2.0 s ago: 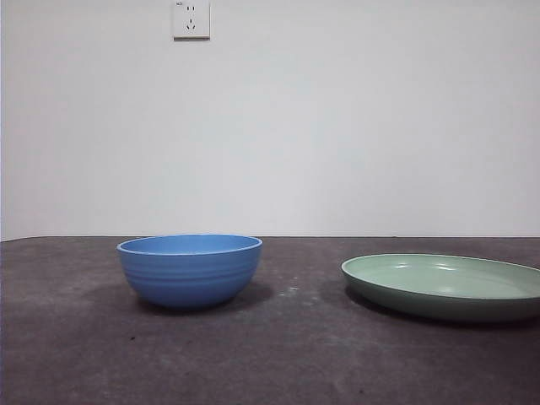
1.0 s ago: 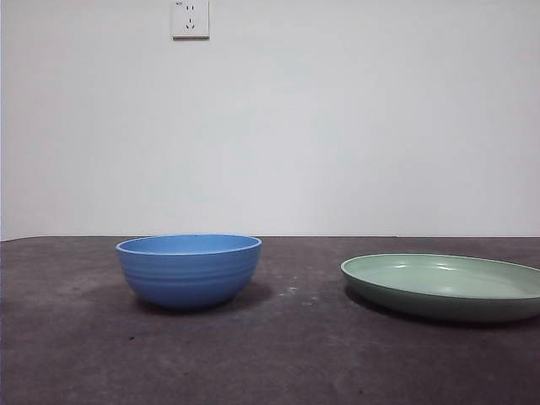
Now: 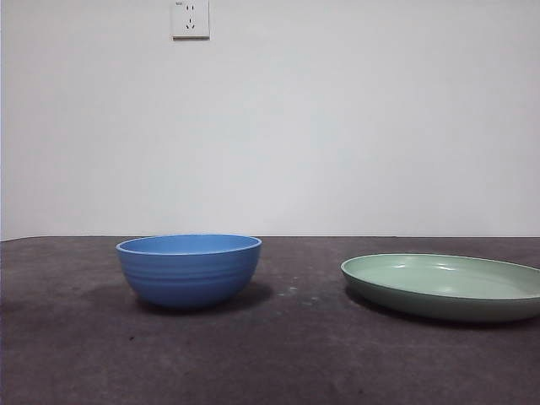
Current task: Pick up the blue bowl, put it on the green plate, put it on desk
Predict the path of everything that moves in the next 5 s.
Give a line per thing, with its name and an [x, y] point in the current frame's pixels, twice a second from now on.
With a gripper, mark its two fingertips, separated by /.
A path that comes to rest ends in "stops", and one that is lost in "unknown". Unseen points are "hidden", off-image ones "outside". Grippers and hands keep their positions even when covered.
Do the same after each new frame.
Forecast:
blue bowl: [189, 271] [189, 271] [189, 271] [189, 271] [189, 271] [189, 271] [189, 271] [187, 271] [185, 272] [262, 170] [344, 144]
left gripper: outside outside [0, 72]/[23, 15] [13, 90]/[63, 31] [70, 128]/[124, 94] [94, 210]/[150, 194] [108, 255]/[154, 247] [122, 260]/[135, 257] [127, 258]/[139, 256] [202, 162]/[213, 158] [280, 145]/[291, 140]

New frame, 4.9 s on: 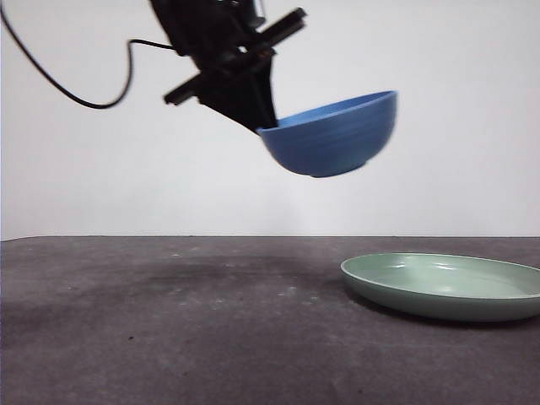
blue bowl: [328, 134] [404, 184] [434, 240] [435, 258] [436, 261] stops
left gripper: [265, 136]/[276, 130] [338, 183]/[348, 177] [366, 232]/[376, 229] [363, 233]/[377, 229] [349, 159]/[380, 147] outside [170, 30]/[196, 0] [163, 60]/[190, 19] [159, 80]/[186, 31] stops
right gripper: outside outside outside outside outside outside outside outside outside [520, 240]/[538, 256] [524, 270]/[538, 284]

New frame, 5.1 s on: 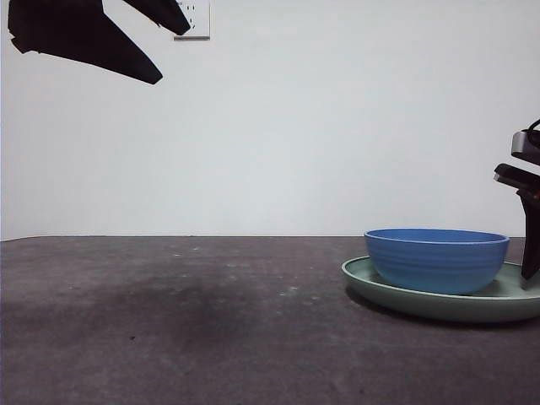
blue bowl: [437, 262] [434, 261] [391, 193] [284, 191] [267, 257] stops
green plate: [448, 288] [446, 286] [407, 218] [295, 219] [277, 284] stops
left gripper: [159, 80]/[186, 31] [159, 80]/[186, 31] [159, 80]/[186, 31] [159, 80]/[186, 31] [159, 80]/[186, 31] [158, 81]/[185, 32] [158, 81]/[185, 32] [158, 81]/[185, 32] [158, 80]/[184, 33] [165, 67]/[176, 48] [167, 61]/[174, 52]
right gripper: [525, 278]/[538, 292] [531, 285]/[538, 290] [485, 210]/[495, 215] [378, 211]/[387, 214] [360, 278]/[371, 281] [348, 257]/[378, 274] [389, 93]/[420, 115] [460, 8]/[489, 48] [484, 13]/[510, 55] [493, 27]/[504, 44] [495, 31]/[502, 40]

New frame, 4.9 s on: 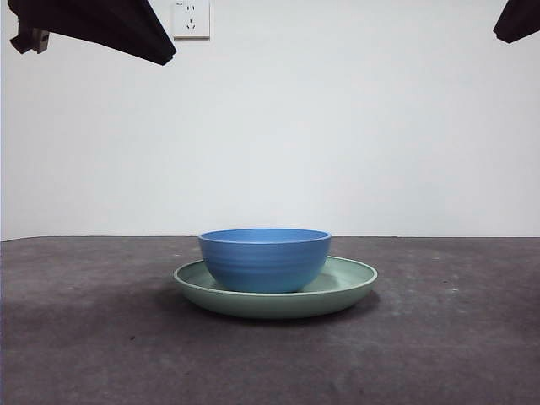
right gripper: [495, 31]/[502, 40] [495, 31]/[502, 40] [495, 31]/[502, 40] [495, 31]/[502, 40] [495, 31]/[502, 40] [495, 31]/[502, 40] [495, 31]/[502, 40] [495, 31]/[502, 40] [497, 21]/[504, 30] outside outside

